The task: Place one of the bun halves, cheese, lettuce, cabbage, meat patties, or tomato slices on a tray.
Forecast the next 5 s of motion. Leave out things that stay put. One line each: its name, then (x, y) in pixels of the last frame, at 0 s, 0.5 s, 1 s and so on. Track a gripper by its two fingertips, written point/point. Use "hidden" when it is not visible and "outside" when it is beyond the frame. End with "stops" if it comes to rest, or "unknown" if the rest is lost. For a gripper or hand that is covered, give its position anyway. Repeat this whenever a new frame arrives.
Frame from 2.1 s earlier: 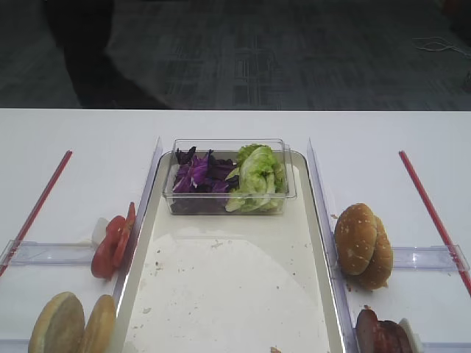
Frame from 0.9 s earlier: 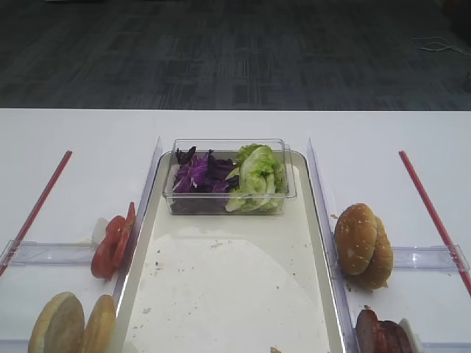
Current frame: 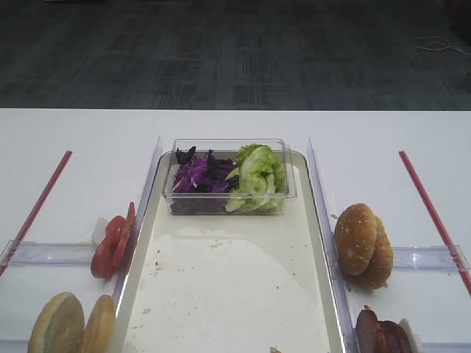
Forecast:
plain bun half: (99, 330) (99, 330) (99, 330) (99, 330) (99, 330) (98, 330) (94, 332) (85, 334) (77, 336) (72, 333) (83, 305)
robot's left gripper: outside outside (4, 309)/(53, 314) (39, 332)/(89, 341) (74, 332)/(120, 339) (83, 342)/(126, 352) (77, 338)/(117, 347) (84, 341)/(98, 344) (74, 343)/(84, 346) (65, 341)/(75, 343) (80, 294)/(90, 296)

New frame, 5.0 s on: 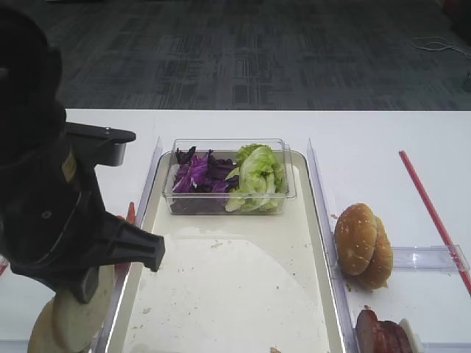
plain bun half: (83, 305) (117, 302) (161, 290) (206, 290) (226, 291) (224, 286) stops
robot's left gripper: (80, 294)/(90, 296) (120, 304)/(130, 305) (159, 277)/(167, 276) (207, 287)/(214, 285) (222, 281)/(228, 279) (219, 287)/(226, 284) (218, 285)/(224, 283) (218, 285)/(224, 283) (217, 286)/(223, 283) (216, 286)/(224, 283) (213, 289)/(226, 283)

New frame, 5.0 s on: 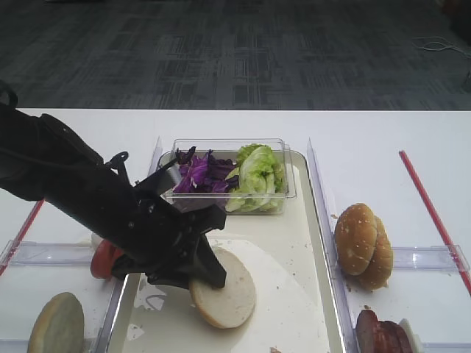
plain bun half: (222, 288) (222, 289) (222, 291) (226, 298) (230, 305) stops
robot's left gripper: (213, 289)/(226, 283) (211, 291)/(229, 283) (200, 291)/(219, 284) (183, 303)/(203, 298) (179, 284)/(200, 280) (159, 227)/(181, 226) (143, 169)/(165, 169) (58, 144)/(82, 145) outside/(18, 138) outside outside

